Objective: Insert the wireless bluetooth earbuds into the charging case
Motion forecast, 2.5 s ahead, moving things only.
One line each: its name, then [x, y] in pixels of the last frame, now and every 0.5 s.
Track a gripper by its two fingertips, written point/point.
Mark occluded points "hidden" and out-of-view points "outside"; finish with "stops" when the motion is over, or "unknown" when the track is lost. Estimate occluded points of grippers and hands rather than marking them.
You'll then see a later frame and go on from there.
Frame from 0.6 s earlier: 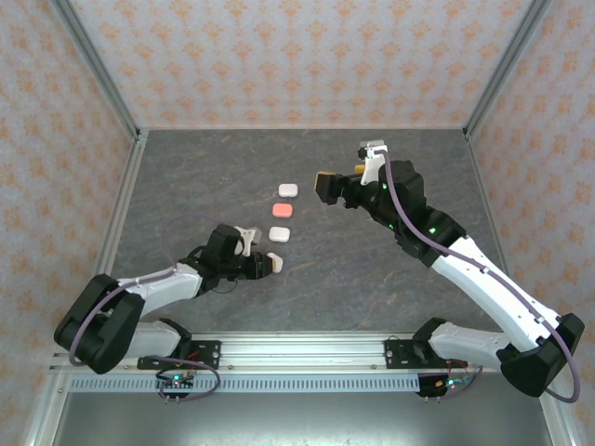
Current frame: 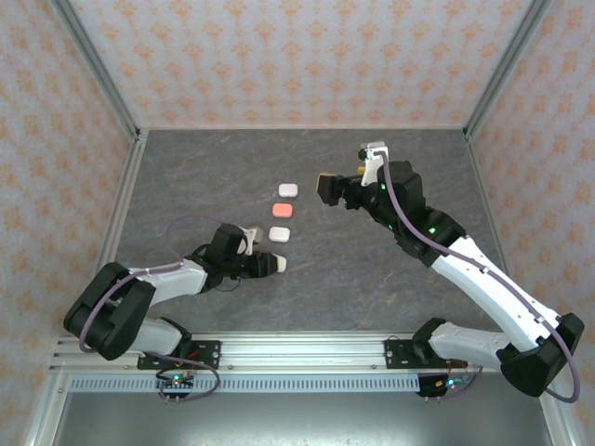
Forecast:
robot's left gripper: [269, 265]/[278, 264] [257, 248]/[275, 248] [198, 197]/[226, 194] [164, 201]/[195, 194] [174, 204]/[203, 201] [183, 216]/[211, 215]
robot's right gripper: [324, 176]/[358, 170] [340, 178]/[377, 174] [399, 200]/[437, 205] [415, 221]/[448, 232] [398, 216]/[429, 221] [404, 200]/[435, 207]

